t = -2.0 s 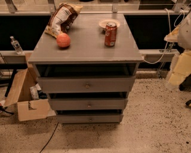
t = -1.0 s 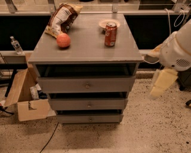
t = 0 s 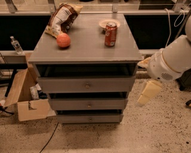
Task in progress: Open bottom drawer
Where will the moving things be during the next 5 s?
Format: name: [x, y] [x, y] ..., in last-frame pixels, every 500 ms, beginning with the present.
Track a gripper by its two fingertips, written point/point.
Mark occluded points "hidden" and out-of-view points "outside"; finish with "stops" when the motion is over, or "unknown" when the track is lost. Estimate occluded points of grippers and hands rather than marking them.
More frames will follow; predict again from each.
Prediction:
robot gripper with yellow fingers: [138, 64]/[138, 106] [129, 80]/[130, 118] [119, 93]/[118, 128] [113, 99]/[111, 131] [113, 100]/[111, 132] [109, 108]/[109, 137] [105, 115]/[107, 142] [105, 116]/[107, 141] [106, 116]/[109, 140] [108, 115]/[111, 139] [107, 115]/[111, 138]

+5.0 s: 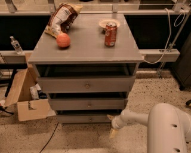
robot gripper with yellow fingers: [107, 115]/[111, 138] [105, 113]/[110, 136] [104, 112]/[109, 134] [101, 111]/[106, 132] [100, 110]/[104, 131] [101, 112]/[104, 127] [102, 115]/[103, 123] [102, 116]/[103, 124] [102, 117]/[103, 125] [102, 115]/[104, 127] [102, 113]/[105, 129]

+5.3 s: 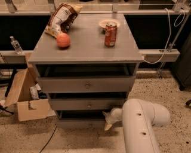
grey wooden drawer with knob: [90, 120] [90, 120] [90, 121] [90, 122] [90, 125] stops
robot gripper with yellow fingers: [102, 112]/[106, 130] [103, 113]/[107, 135] [103, 116]/[106, 134] [103, 121]/[105, 132] [104, 126]/[104, 134] [104, 127]/[104, 135] [104, 127]/[104, 136] [104, 128]/[104, 136] [104, 128]/[104, 137] [104, 127]/[106, 142] [104, 126]/[108, 147]

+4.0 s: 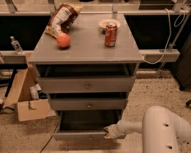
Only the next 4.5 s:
grey wooden drawer with knob: [90, 126] [90, 126] [90, 126] [90, 127] [90, 128] [90, 129] [90, 130] stops
robot gripper with yellow fingers: [104, 128]/[104, 137] [104, 127]/[106, 142] [104, 126]/[108, 147] [105, 127]/[109, 149] [105, 132]/[107, 146] [105, 135]/[106, 144] [106, 138]/[106, 146] [106, 139]/[107, 147] [110, 132]/[114, 150] [114, 126]/[120, 152]

